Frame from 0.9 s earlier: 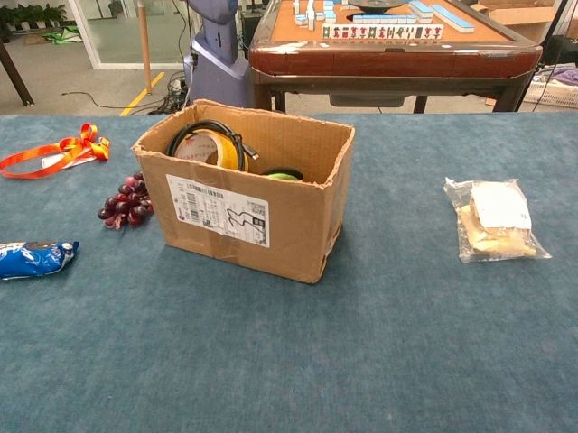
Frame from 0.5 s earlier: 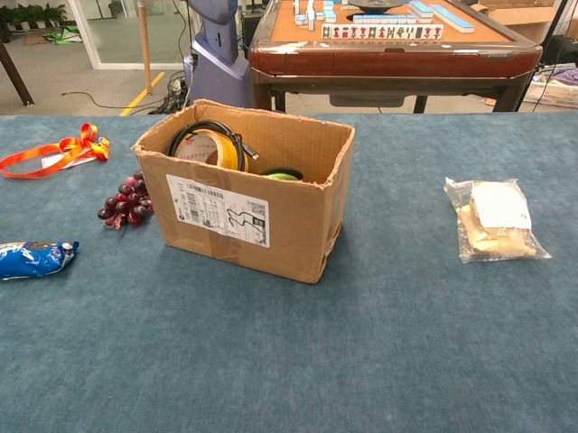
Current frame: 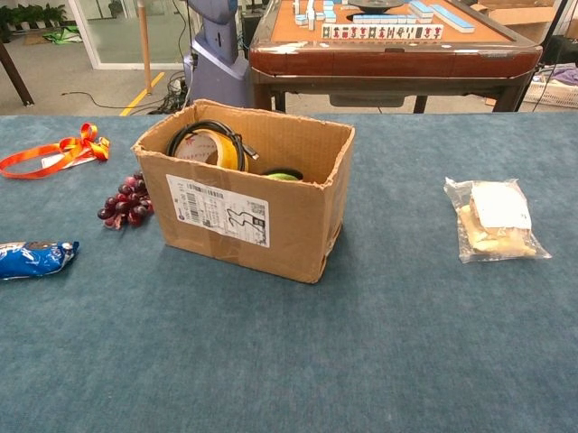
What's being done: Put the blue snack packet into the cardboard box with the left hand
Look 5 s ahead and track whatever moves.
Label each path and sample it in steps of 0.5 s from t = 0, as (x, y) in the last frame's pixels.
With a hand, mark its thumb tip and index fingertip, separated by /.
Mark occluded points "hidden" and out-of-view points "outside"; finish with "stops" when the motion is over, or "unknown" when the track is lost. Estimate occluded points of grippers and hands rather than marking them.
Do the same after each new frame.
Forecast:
blue snack packet: (27, 260) (27, 260) (27, 260) (27, 259) (26, 258) (23, 249) (5, 214) (16, 106) (95, 79) (165, 86) (208, 139)
left hand: outside (0, 263)/(29, 212) (9, 283)/(42, 233) (12, 279)/(37, 242) (11, 274)/(33, 243) (10, 264)/(31, 233) (0, 230)/(5, 198) outside (113, 87)/(135, 46) (149, 103)/(172, 64) (161, 135)/(196, 63)

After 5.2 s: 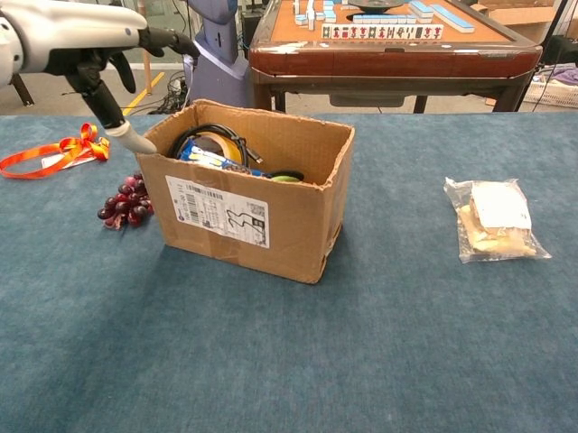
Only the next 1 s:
left hand: (154, 150)/(196, 55) (0, 189)/(60, 102) outside

